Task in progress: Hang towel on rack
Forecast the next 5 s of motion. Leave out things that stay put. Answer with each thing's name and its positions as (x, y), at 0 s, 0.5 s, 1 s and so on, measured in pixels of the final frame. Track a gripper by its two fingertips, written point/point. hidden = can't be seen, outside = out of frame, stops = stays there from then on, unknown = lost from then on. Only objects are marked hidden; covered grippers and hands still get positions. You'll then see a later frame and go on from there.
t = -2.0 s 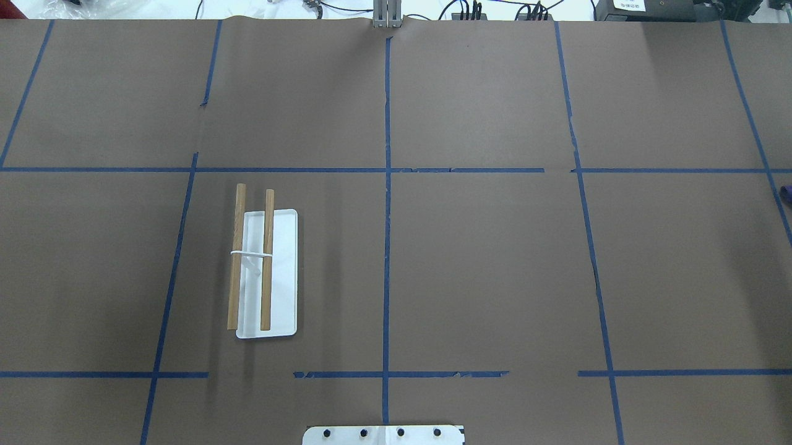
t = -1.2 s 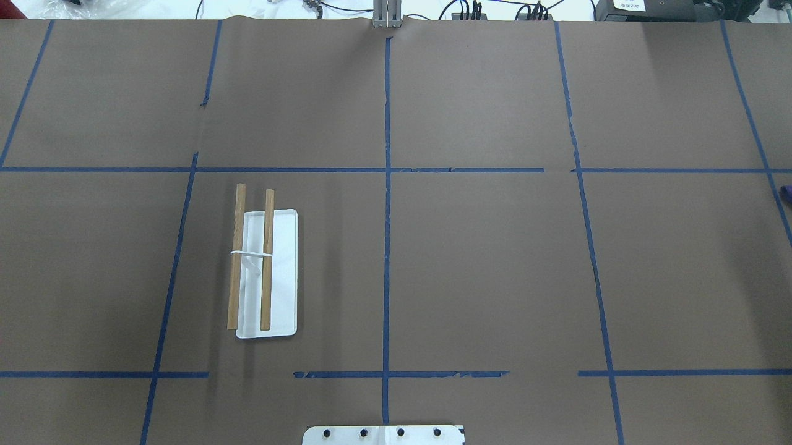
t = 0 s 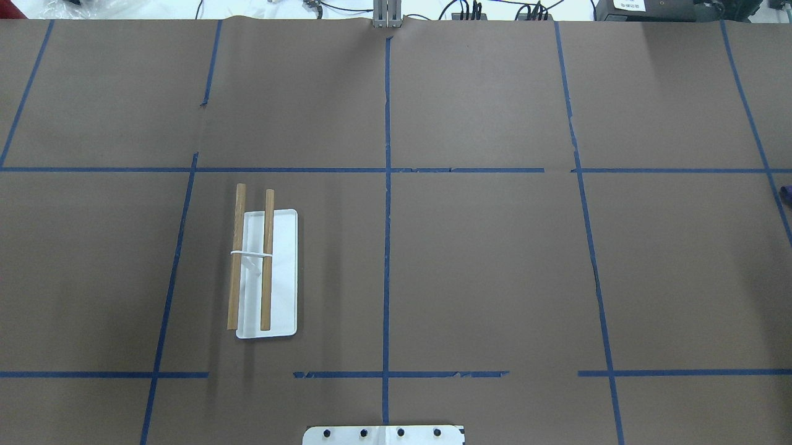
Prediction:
purple towel: (787, 194) (787, 194) (787, 194) (787, 194) (787, 194) (787, 194) (787, 194) (761, 227) (715, 253) (599, 252) (484, 251)
robot's left gripper: outside outside outside outside outside outside outside outside outside (54, 127)/(87, 115) (183, 138)/(224, 115)
robot's right gripper: outside outside outside outside outside outside outside outside (769, 208)/(770, 208) (561, 202)/(562, 203) (456, 217)/(457, 218)

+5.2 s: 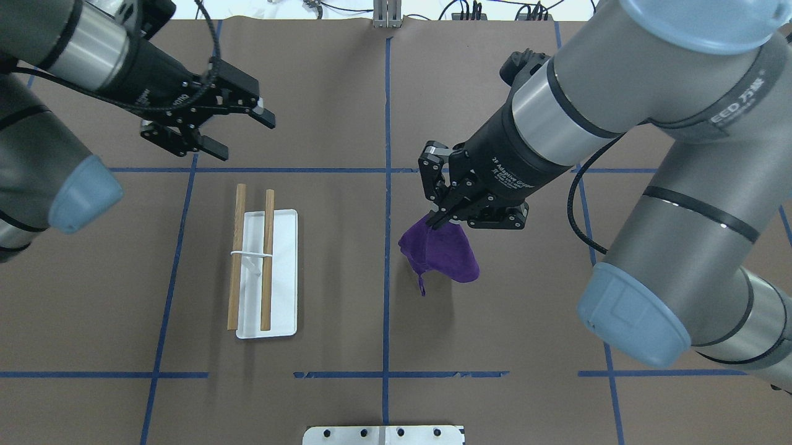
purple towel: (441, 251) (432, 256) (421, 258) (412, 255) (414, 258) (416, 257) (415, 257) (413, 257) (412, 255) (373, 253) (316, 238)
robot's left gripper: (228, 153)/(270, 125) (295, 199)/(341, 163) (341, 227)/(387, 183) (363, 233)/(408, 189) (379, 243)/(421, 203) (395, 245)/(431, 212) (413, 235)/(423, 226) (415, 233)/(420, 229) (416, 227)/(418, 225) (371, 232)/(374, 230) (291, 219)/(293, 217)
robot's right gripper: (436, 222)/(437, 223) (419, 230)/(420, 231) (417, 233)/(418, 233) (414, 233)/(415, 233) (413, 234)/(414, 234) (414, 234)/(415, 234) (414, 235)/(415, 235) (415, 235)/(417, 235) (407, 238)/(443, 231) (469, 238)/(528, 229) (560, 218)/(619, 219)

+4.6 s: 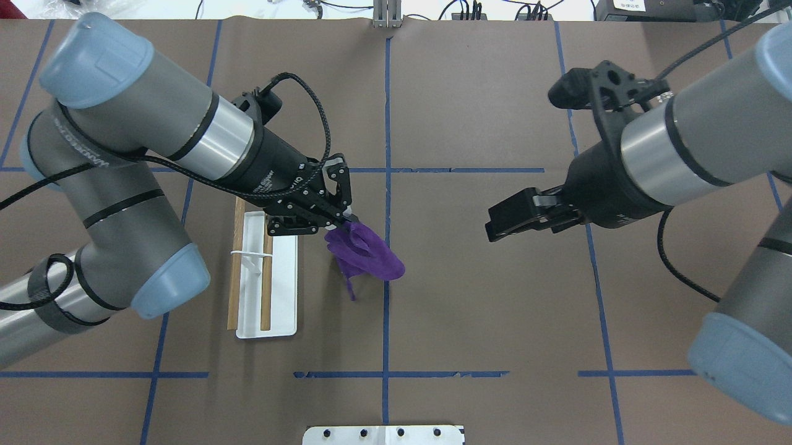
purple towel: (364, 252) (302, 234) (263, 228) (251, 230) (253, 231) (260, 233) (266, 234) stops
robot's left gripper: (355, 228)/(357, 226) (270, 217)/(272, 216) (183, 214)/(185, 214) (168, 218)/(170, 218) (160, 220)/(171, 218) (123, 212)/(161, 211) (14, 153)/(49, 168) outside outside outside outside
robot's right gripper: (493, 234)/(552, 228) (567, 216)/(625, 219) (576, 213)/(634, 217) (586, 203)/(645, 209) (606, 203)/(665, 210) (680, 196)/(741, 211) outside outside outside stops

